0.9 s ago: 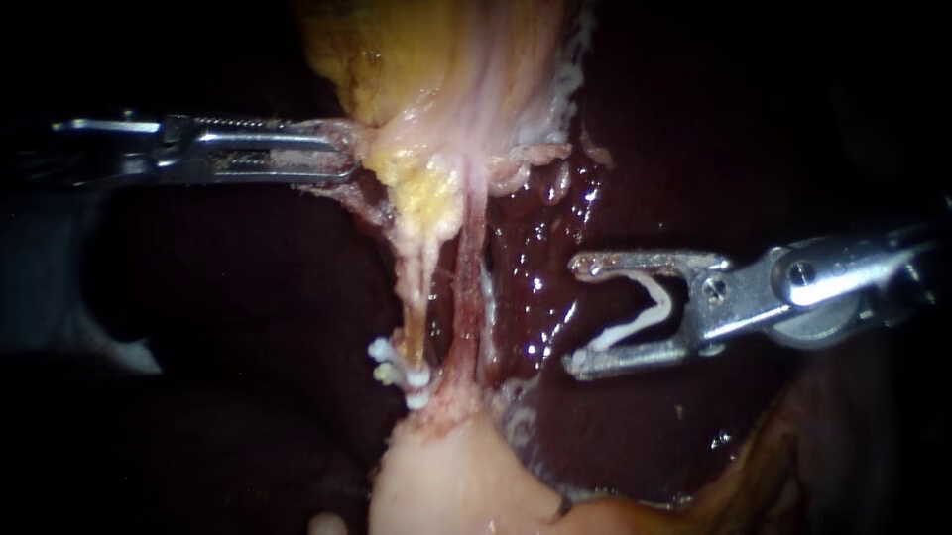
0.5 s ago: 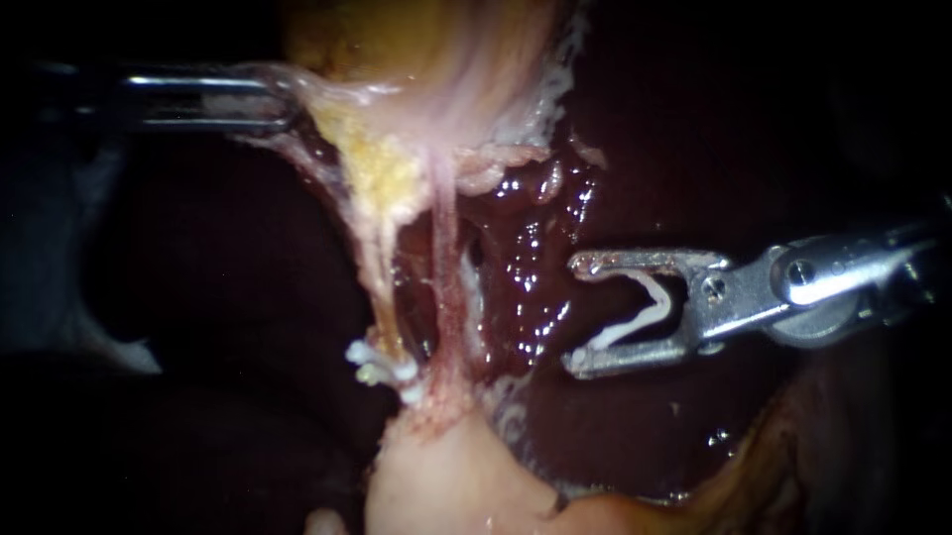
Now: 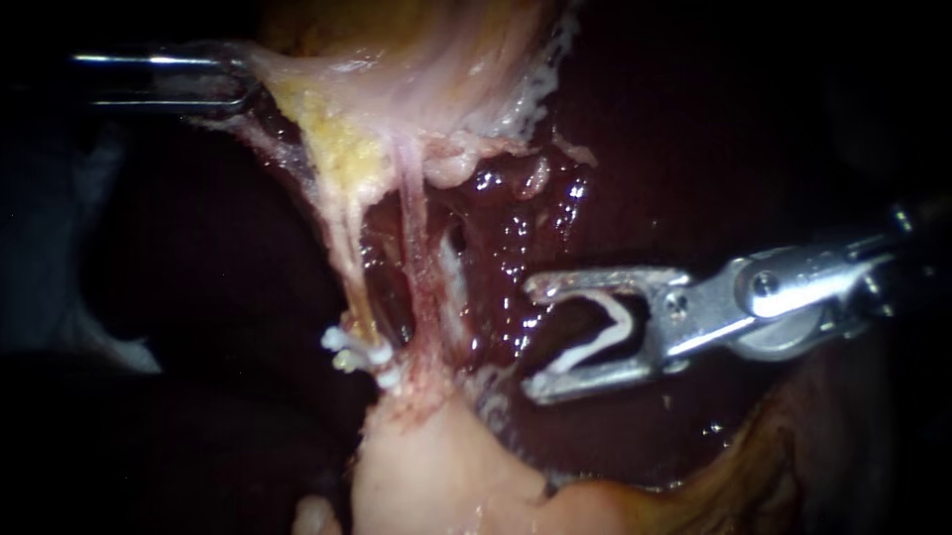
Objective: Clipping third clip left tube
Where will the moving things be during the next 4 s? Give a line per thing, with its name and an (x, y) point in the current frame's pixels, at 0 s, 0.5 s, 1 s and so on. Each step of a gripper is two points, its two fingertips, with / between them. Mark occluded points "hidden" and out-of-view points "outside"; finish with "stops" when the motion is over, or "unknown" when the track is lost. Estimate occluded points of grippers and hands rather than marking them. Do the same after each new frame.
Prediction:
white surgical clip: (588, 331) (457, 308) (427, 295) (423, 290) (370, 305) (335, 278) (325, 268) stops
right gripper: (527, 287)/(525, 389) (398, 271)/(384, 366) (373, 259)/(358, 349) (373, 258)/(360, 344) (312, 270)/(314, 354) (281, 250)/(271, 325) (271, 244)/(252, 318) (264, 253)/(247, 309) (259, 253)/(257, 272)

